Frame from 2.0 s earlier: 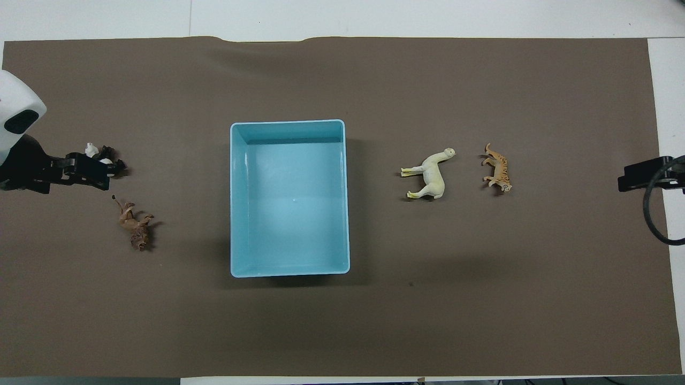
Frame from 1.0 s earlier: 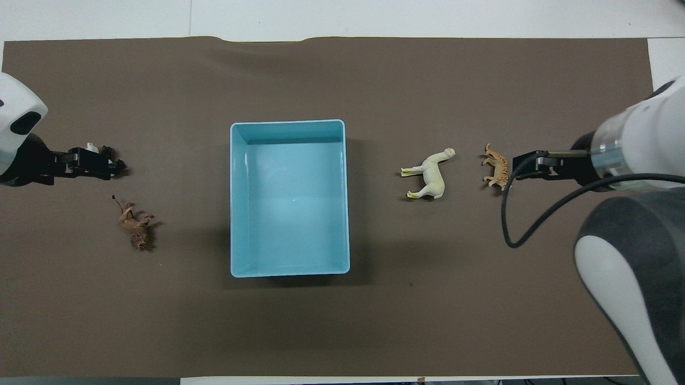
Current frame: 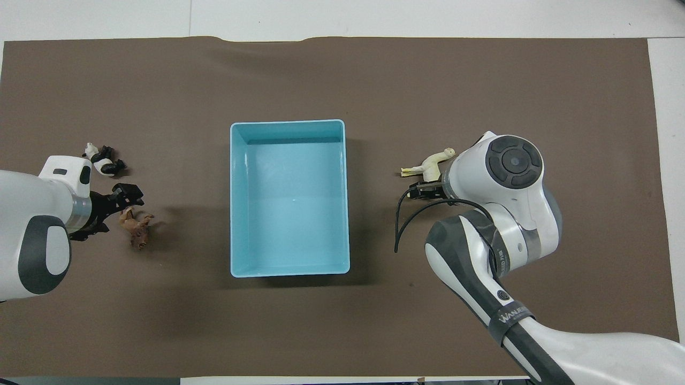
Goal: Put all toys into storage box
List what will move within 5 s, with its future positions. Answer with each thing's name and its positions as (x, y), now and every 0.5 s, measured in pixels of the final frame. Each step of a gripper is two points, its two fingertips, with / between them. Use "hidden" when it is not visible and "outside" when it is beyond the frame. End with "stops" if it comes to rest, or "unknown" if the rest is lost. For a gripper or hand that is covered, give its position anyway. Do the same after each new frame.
brown toy lion: (136, 227) (136, 227) (136, 227) (136, 227) (134, 224) (130, 218) (122, 199) (133, 176) (170, 166) (243, 158) (288, 153)
cream toy llama: (430, 175) (430, 175) (430, 175) (430, 175) (430, 174) (429, 170) (390, 160) (326, 169) hidden (287, 219) (287, 219)
robot's left gripper: (137, 200)/(105, 224) (142, 204)/(113, 229) (145, 207)/(116, 232) (146, 207)/(117, 231) (147, 208)/(121, 230) (144, 209)/(125, 226) (135, 181)/(115, 198) (138, 160)/(117, 177) (199, 146)/(180, 165) (277, 163)/(251, 186) (196, 141)/(165, 168)
robot's right gripper: (459, 190)/(420, 193) (456, 191)/(419, 194) (454, 187)/(417, 190) (457, 174)/(420, 176) (452, 177)/(421, 179) (442, 177)/(425, 178) (407, 157)/(387, 159) (303, 185)/(284, 184) (330, 185)/(289, 177) (466, 120)/(417, 117) (533, 135)/(491, 132)

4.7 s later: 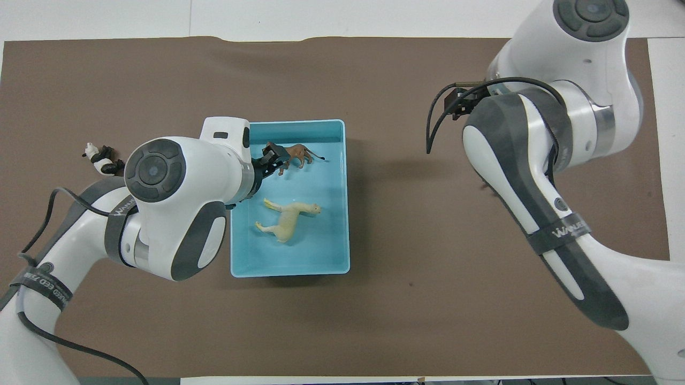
black and white toy panda: (104, 160) hidden (104, 160) (104, 160) (106, 159) (175, 138) (259, 155) (270, 190) (270, 190) hidden (270, 190)
orange toy tiger: hidden (498, 170) (498, 170) (499, 170) (500, 170) (497, 165) (495, 146) (461, 142) (345, 173) hidden hidden
robot's left gripper: (279, 162)/(248, 191) (138, 136)/(105, 159) (110, 135)/(78, 151) (117, 144)/(86, 159) (112, 144)/(94, 154) (186, 122)/(169, 139) (272, 145)/(255, 168) (214, 133)/(184, 166) (107, 165)/(56, 184) (104, 177)/(50, 186) (102, 178)/(48, 185)
robot's right gripper: (503, 115)/(457, 114) (527, 151)/(487, 149) (521, 164)/(483, 164) (515, 162)/(478, 163) (506, 164)/(484, 163) (502, 158)/(480, 158) (507, 136)/(482, 137) (470, 138)/(443, 136) (328, 181)/(302, 177) (303, 201)/(273, 194) (357, 153)/(312, 140)

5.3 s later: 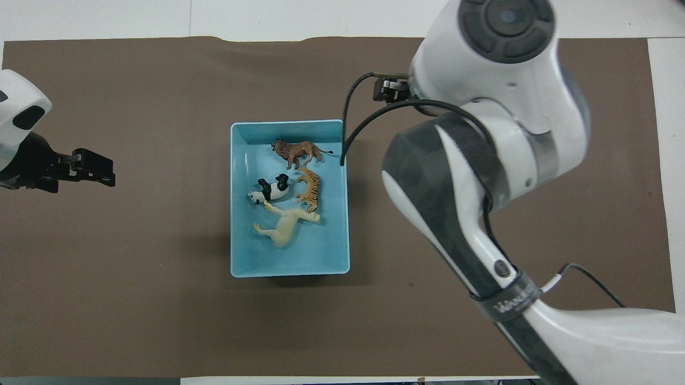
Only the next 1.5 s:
robot's right gripper: (449, 105)/(397, 98) (602, 87)/(544, 91) outside/(636, 142) outside/(639, 165)

